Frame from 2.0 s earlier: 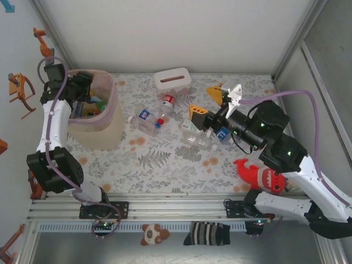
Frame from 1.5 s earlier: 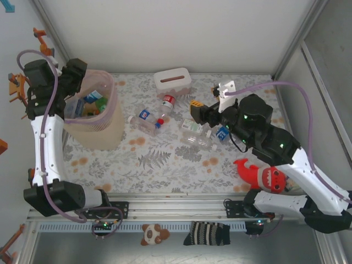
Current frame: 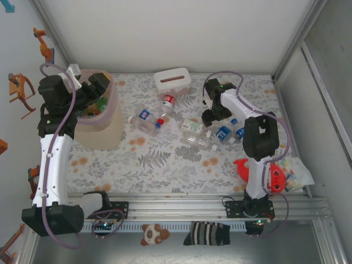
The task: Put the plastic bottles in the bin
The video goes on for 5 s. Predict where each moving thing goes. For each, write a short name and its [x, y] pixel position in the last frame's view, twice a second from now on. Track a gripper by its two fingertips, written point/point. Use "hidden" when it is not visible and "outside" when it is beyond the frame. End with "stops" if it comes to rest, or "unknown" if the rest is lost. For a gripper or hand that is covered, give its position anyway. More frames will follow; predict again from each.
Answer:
blue-label bottle with white cap: [222, 133] [222, 132] [223, 132] [224, 124] [219, 109] [211, 96] [207, 93] [207, 93] [205, 93] [185, 84] [131, 72]
robot's left gripper: [103, 84]/[110, 78] [103, 84]/[110, 78] [103, 84]/[110, 78] [109, 83]/[116, 78] [140, 83]/[147, 84] [173, 87]/[181, 93] [196, 89]/[204, 99] [205, 97]/[212, 106] [207, 99]/[211, 106] [189, 91]/[195, 96] [128, 75]/[138, 77]
robot's right gripper: [209, 125]/[222, 119] [213, 126]/[226, 122] [213, 126]/[225, 123] [215, 120]/[225, 118] [213, 97]/[223, 97] [207, 80]/[214, 81] [202, 80]/[209, 81] [201, 80]/[208, 81] [200, 80]/[210, 81] [211, 79]/[227, 80] [214, 81]/[231, 81]

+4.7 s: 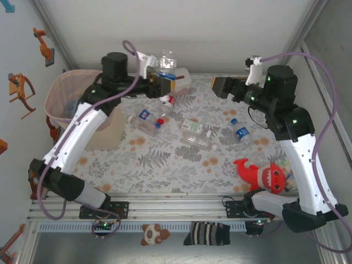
blue-label bottle with white cap: [167, 74] [108, 70] [74, 87] [72, 92] [69, 98] [67, 101] [69, 104] [68, 103] stops
robot's left gripper: [167, 80]/[174, 85] [107, 77]/[119, 77] [68, 88]/[84, 91] [54, 94]/[69, 100] [55, 93]/[75, 102] [55, 87]/[69, 90] [63, 100]/[72, 101] [62, 96]/[73, 96] [75, 92]/[85, 91] [94, 94]/[102, 95] [104, 97]/[112, 100]
robot's right gripper: [214, 80]/[230, 80] [213, 81]/[230, 81] [209, 82]/[226, 82] [203, 85]/[219, 83] [202, 85]/[219, 83] [204, 85]/[220, 82] [204, 85]/[220, 82] [206, 87]/[223, 86] [215, 102]/[233, 101] [229, 115]/[243, 112] [230, 120]/[239, 116]

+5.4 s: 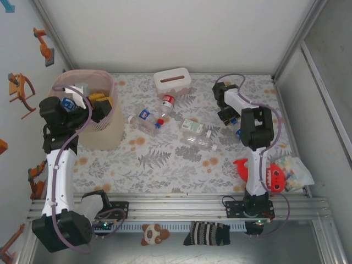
Pepsi bottle with blue cap: [241, 133] [242, 130] [240, 125] [222, 113] [207, 104] [203, 104] [199, 105] [186, 101] [139, 82] [114, 91] [93, 99]
robot's left gripper: [104, 96]/[112, 100] [105, 96]/[112, 100] [106, 96]/[114, 100] [124, 95]/[131, 102] [167, 87]/[173, 98] [197, 91]/[200, 101] [204, 98]/[205, 104] [200, 97]/[202, 102] [141, 71]/[147, 76] [93, 78]/[102, 77] [95, 97]/[104, 96]
robot's right gripper: [230, 123]/[237, 119] [233, 123]/[237, 121] [233, 107]/[238, 106] [221, 89]/[226, 89] [207, 79]/[210, 78] [198, 83]/[201, 81] [198, 84]/[201, 82] [202, 83]/[212, 78] [210, 84]/[222, 79] [207, 84]/[220, 79] [207, 84]/[219, 79]

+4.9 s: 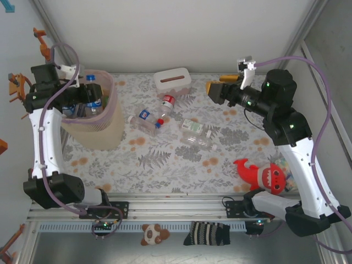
Pepsi bottle with blue cap: [93, 98] [93, 102] [92, 105] [92, 108] [92, 109] hidden hidden hidden hidden hidden hidden
red-label bottle with red cap: [167, 107] [167, 107] [167, 107] [167, 107] [167, 107] [167, 107] [167, 107] [169, 105] [173, 102] [178, 98] [181, 91]
robot's left gripper: [92, 91]/[101, 91] [96, 107]/[109, 106] [88, 94]/[103, 94] [91, 94]/[103, 94] [95, 90]/[106, 90] [100, 91]/[111, 91] [102, 92]/[112, 92] [102, 92]/[112, 92] [103, 92]/[114, 92] [105, 92]/[115, 93] [122, 90]/[131, 93]
robot's right gripper: [207, 84]/[219, 79] [207, 84]/[219, 79] [207, 84]/[219, 79] [206, 90]/[219, 89] [199, 104]/[211, 104] [173, 104]/[187, 108] [159, 108]/[173, 113] [160, 112]/[172, 116] [164, 112]/[173, 114] [173, 103]/[183, 102] [180, 102]/[190, 96]

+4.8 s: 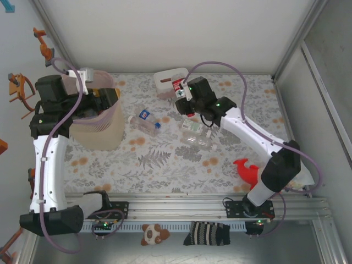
red-label bottle with red cap: [181, 93] [180, 88] [179, 87] [177, 86] [163, 79] [116, 68] [87, 77] [88, 85] [90, 85] [90, 101] [88, 114]
robot's left gripper: [109, 91]/[119, 92] [149, 90]/[156, 95] [177, 88]/[183, 93] [180, 87]/[184, 91] [164, 77]/[169, 77] [104, 63]/[107, 56] [86, 88]/[80, 77] [92, 92]/[83, 79] [93, 93]/[81, 75] [81, 85]/[70, 66] [68, 82]/[66, 63]
robot's right gripper: [179, 103]/[189, 99] [178, 102]/[187, 95] [175, 104]/[183, 97] [174, 104]/[185, 95] [182, 105]/[198, 92] [189, 105]/[206, 92] stops

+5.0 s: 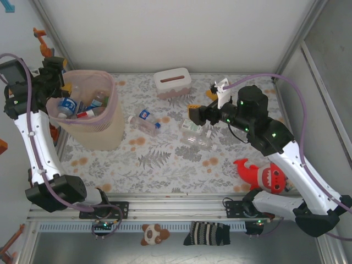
clear unlabelled bottle with white cap: [198, 141] [198, 141] [198, 141] [198, 141] [198, 141] [198, 143] [196, 143] [193, 140] [189, 137] [183, 115] [183, 104]
robot's left gripper: [69, 82]/[66, 63] [69, 93]/[76, 78] [75, 89]/[87, 84] [78, 88]/[91, 88] [77, 84]/[90, 85] [76, 82]/[89, 83] [76, 82]/[89, 82] [76, 81]/[89, 81] [92, 80]/[104, 83] [124, 80]/[132, 87] [159, 93]/[163, 109]
robot's right gripper: [189, 106]/[205, 94] [189, 107]/[207, 97] [190, 125]/[204, 115] [186, 138]/[195, 129] [185, 144]/[193, 134] [185, 148]/[193, 138] [186, 151]/[192, 141] [184, 148]/[191, 140] [174, 134]/[182, 126] [172, 114]/[180, 106] [173, 99]/[182, 91]

